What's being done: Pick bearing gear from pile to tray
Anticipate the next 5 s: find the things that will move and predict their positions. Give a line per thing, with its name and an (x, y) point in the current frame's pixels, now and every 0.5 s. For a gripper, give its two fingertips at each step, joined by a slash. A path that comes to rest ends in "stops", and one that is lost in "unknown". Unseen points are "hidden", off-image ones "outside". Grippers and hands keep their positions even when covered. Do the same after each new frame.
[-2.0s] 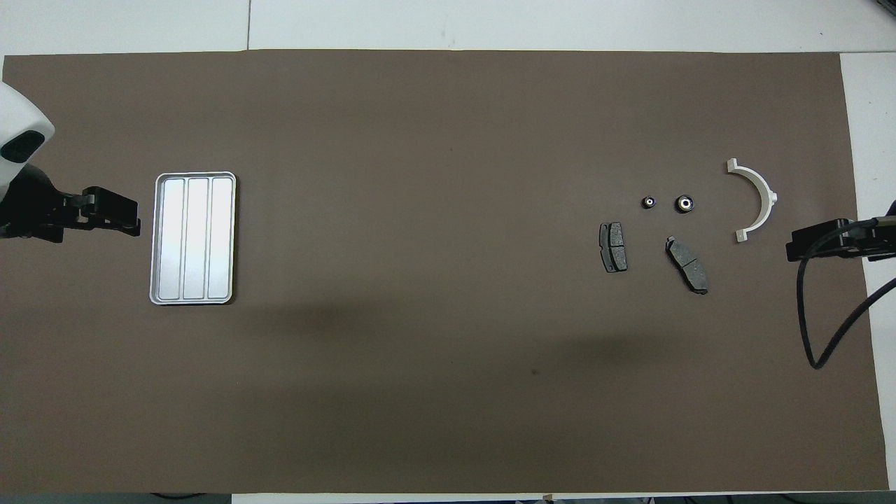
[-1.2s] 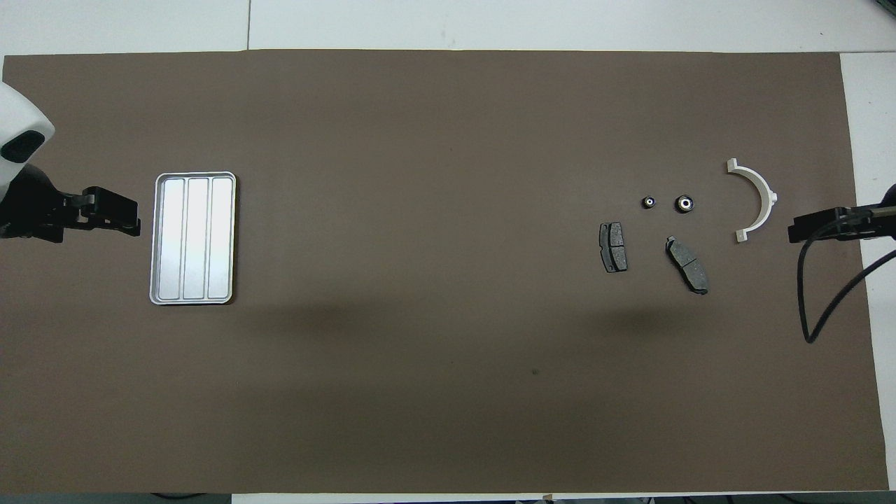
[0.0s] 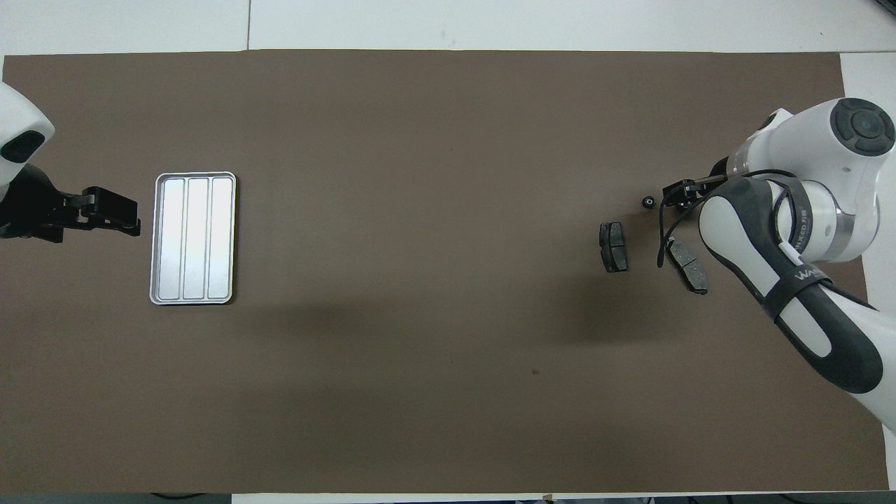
larger black bearing gear: (683, 204) (683, 204) (683, 204) (683, 204) (683, 204) (685, 202) hidden hidden hidden hidden (433, 266)
robot's left gripper: (131, 226)/(58, 233) (131, 226)/(58, 233) (131, 226)/(58, 233) (131, 226)/(58, 233) (131, 226)/(58, 233) (131, 226)/(58, 233) (131, 226)/(58, 233) (131, 226)/(58, 233) (131, 226)/(58, 233) (132, 226)/(58, 233) (165, 210)/(95, 229)
robot's right gripper: (719, 194)/(670, 199) (713, 195)/(669, 199) (711, 199)/(669, 203) (709, 201)/(666, 205) (698, 205)/(672, 207) (698, 198)/(680, 200) (623, 194)/(602, 192) (457, 262)/(438, 258) (438, 272)/(420, 268) (449, 270)/(421, 262) (554, 204)/(502, 193)

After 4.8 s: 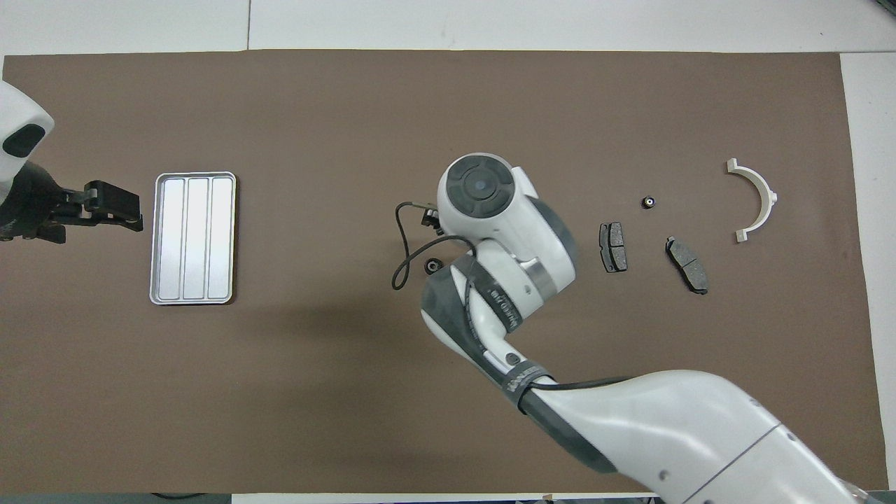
larger black bearing gear: (433, 266) (433, 266) (433, 266) (433, 266) hidden hidden hidden hidden hidden (281, 251) (200, 258)
robot's left gripper: (134, 222)/(60, 233) (284, 200)/(223, 227) (426, 196)/(381, 224) (442, 225)/(399, 249) (451, 239)/(409, 262) (454, 251)/(415, 271) (454, 251)/(418, 270) (447, 254)/(423, 267) (424, 251)/(408, 259) (272, 245)/(252, 250) (200, 249)/(181, 251)
robot's right gripper: (487, 247)/(439, 231) (653, 165)/(599, 169) (666, 182)/(617, 189) (676, 191)/(629, 198) (672, 199)/(626, 207) (667, 204)/(629, 210) (653, 205)/(641, 207) (651, 202)/(640, 203) (649, 185)/(636, 186) (604, 191)/(591, 191) (508, 233)/(495, 231)

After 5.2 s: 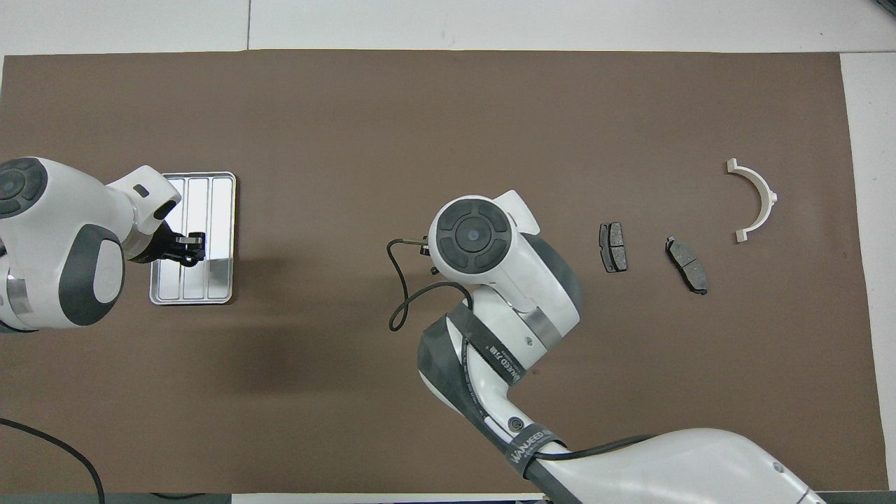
smaller black bearing gear: hidden hidden hidden hidden (444, 265) (444, 265) (444, 265) hidden hidden hidden (245, 200)
robot's left gripper: (197, 252)/(178, 254) (187, 263)/(169, 264) (193, 263)/(175, 265) (197, 266)/(179, 268) (208, 249)/(159, 257) (318, 215)/(271, 239) (447, 235)/(406, 262) (456, 248)/(419, 271) (446, 256)/(436, 263) (389, 230)/(379, 236) (232, 190)/(220, 194)
robot's right gripper: (471, 258)/(459, 255) (445, 272)/(433, 269) (446, 272)/(434, 270) (455, 269)/(439, 265) (511, 239)/(463, 224) (610, 181)/(556, 176) (713, 157)/(659, 158) (770, 162)/(711, 160) (771, 169)/(714, 170) stops

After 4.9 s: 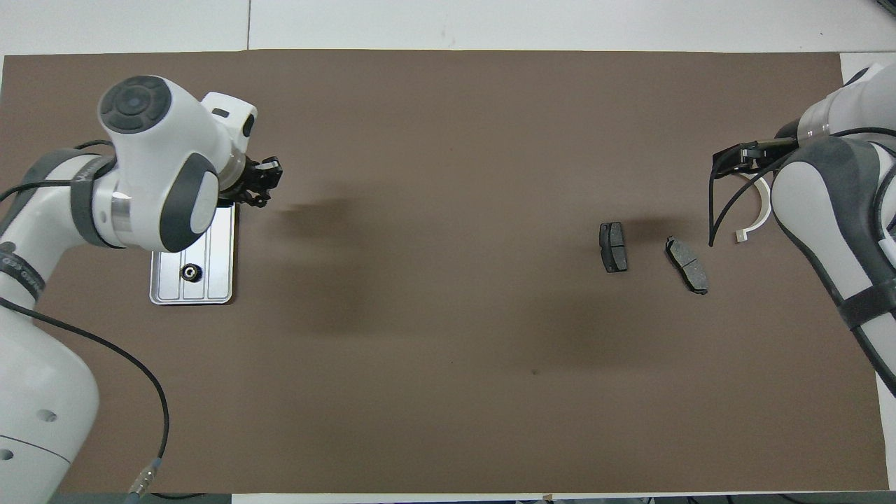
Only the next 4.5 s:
smaller black bearing gear: (260, 199) (201, 202) (195, 210) (196, 217) stops
robot's left gripper: (262, 192)/(250, 197) (203, 194)/(191, 198) (195, 202)/(182, 206) (197, 209)/(186, 213) (207, 205)/(173, 216) (158, 190)/(100, 209) (111, 215)/(41, 236) stops
robot's right gripper: (774, 171)/(717, 171) (773, 172)/(716, 172) (798, 160)/(737, 160) (893, 175)/(812, 176) (877, 216)/(799, 216) (879, 218)/(800, 219) (879, 219)/(800, 219) (866, 219)/(789, 219) (844, 220)/(767, 225) (844, 220)/(767, 225)

